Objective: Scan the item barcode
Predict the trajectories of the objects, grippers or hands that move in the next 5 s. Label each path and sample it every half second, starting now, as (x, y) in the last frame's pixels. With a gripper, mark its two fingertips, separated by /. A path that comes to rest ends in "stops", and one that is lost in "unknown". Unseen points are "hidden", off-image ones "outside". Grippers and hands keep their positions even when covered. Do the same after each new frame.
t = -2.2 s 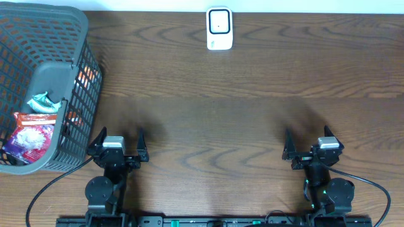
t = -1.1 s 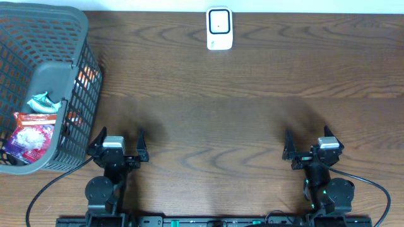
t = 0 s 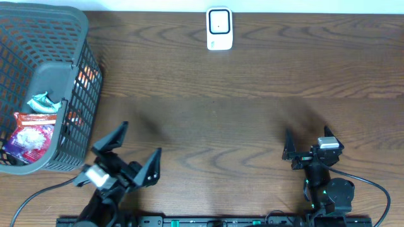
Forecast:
red snack bar: (44, 119) (44, 119) (44, 119) (44, 119) (47, 119) (31, 103) (29, 98) (46, 109) (54, 113) stops
pink and purple packet: (30, 141) (30, 141) (30, 141) (30, 141) (30, 136) (16, 114) (15, 109) (30, 122) (37, 128) stops
teal wrapped snack: (44, 103) (44, 103) (44, 103) (44, 103) (45, 103) hidden hidden (60, 96) stops
robot's left gripper: (124, 122)/(157, 147) (3, 46)/(60, 31) outside/(28, 47) (8, 118)/(30, 92) (40, 124)/(50, 112) (24, 102)/(25, 100) outside (38, 106)/(39, 104) (47, 116)/(54, 109) (47, 114)/(52, 109) (47, 111)/(49, 110)

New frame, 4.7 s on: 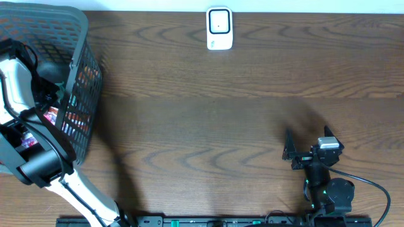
red snack bar: (54, 113) (54, 112) (29, 63) (86, 13) (201, 55) (236, 91) (250, 84) stops
robot's left gripper: (46, 112)/(50, 109) (46, 110)/(47, 109) outside outside (197, 43)/(198, 42) (233, 74)/(235, 74) (226, 57)/(247, 58) (63, 34)/(90, 17) (23, 109)/(42, 85) (40, 132)/(61, 114) (55, 134)/(57, 132)

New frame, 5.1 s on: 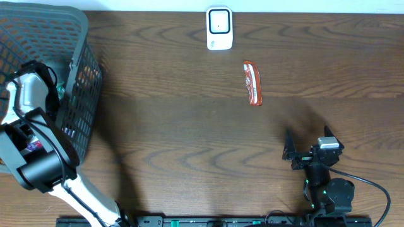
pink and purple packet: (41, 131) (11, 103) (44, 54) (142, 51) (195, 82) (213, 95) stops
robot's left gripper: (56, 135)/(58, 133) outside/(0, 84) (36, 62)/(39, 59) (155, 54)/(159, 54) (198, 85)/(210, 87) (173, 67)/(203, 68) (73, 66)/(111, 51) outside/(11, 74) (22, 111)/(38, 87) (55, 109)/(71, 89) (57, 113)/(62, 109)

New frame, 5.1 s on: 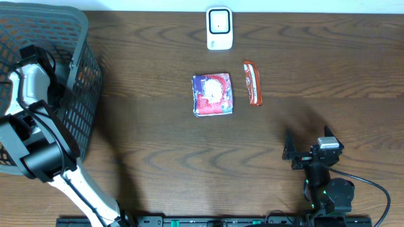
pink and purple packet: (213, 95) (213, 95) (213, 95) (213, 95) (215, 95) (222, 96) (226, 96) stops
teal wrapped snack: hidden (1, 40) (80, 16) (174, 56) (185, 90) (196, 93) (190, 99) (201, 101) stops
robot's left gripper: (57, 113)/(59, 112) (29, 76)/(32, 73) (96, 37)/(99, 35) (183, 71)/(186, 70) (179, 94)/(182, 94) (202, 91)/(206, 90) (187, 104)/(191, 104) (199, 105)/(206, 104) (177, 84)/(197, 80) (47, 1)/outside (6, 53)/(21, 32)

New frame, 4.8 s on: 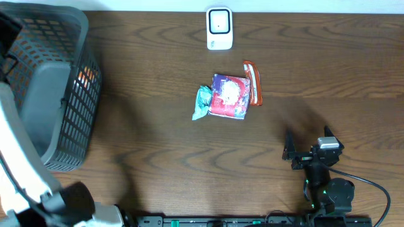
small orange packet: (86, 76) (86, 76) (86, 76) hidden hidden hidden (176, 47) (180, 69) (183, 78) (183, 74) (183, 74)
robot's left gripper: outside/(7, 22) (48, 73)/(61, 55) (78, 80)/(91, 66) (76, 85)/(90, 74) (74, 91)/(76, 90) (17, 49)/(19, 46) (123, 26)/(126, 24) (183, 75)/(193, 75) (164, 73)/(189, 73) (127, 100)/(163, 98) (126, 102)/(163, 100)
robot's right gripper: (288, 130)/(323, 127) (288, 130)/(323, 127) (288, 130)/(323, 127) (288, 130)/(323, 127) (288, 130)/(323, 127) (288, 130)/(323, 127) (288, 130)/(323, 127) (288, 130)/(323, 127) (288, 130)/(323, 127) (288, 130)/(323, 127) (266, 150)/(287, 127)

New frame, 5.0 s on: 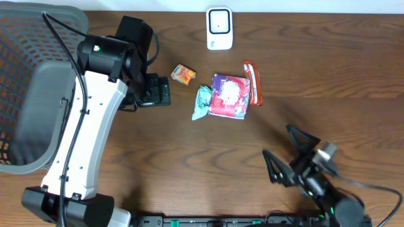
red snack bar: (252, 83) (252, 83) (252, 83) (252, 83) (252, 83) (252, 83) (252, 83) (259, 84) (263, 74) (276, 97) (276, 97)
pink and purple packet: (229, 96) (229, 96) (229, 96) (229, 96) (229, 96) (219, 100) (213, 102) stops
teal wrapped snack: (202, 103) (202, 103) (202, 103) (202, 103) (202, 103) (192, 106) (186, 107) stops
robot's right gripper: (266, 150)/(287, 127) (279, 121)/(310, 102) (266, 83)/(292, 80) (266, 74)/(281, 78) (237, 87)/(250, 89) (220, 85)/(238, 84) (237, 77)/(254, 74) (261, 89)/(261, 89) (266, 78)/(266, 78) (292, 100)/(296, 104) (272, 80)/(287, 83)

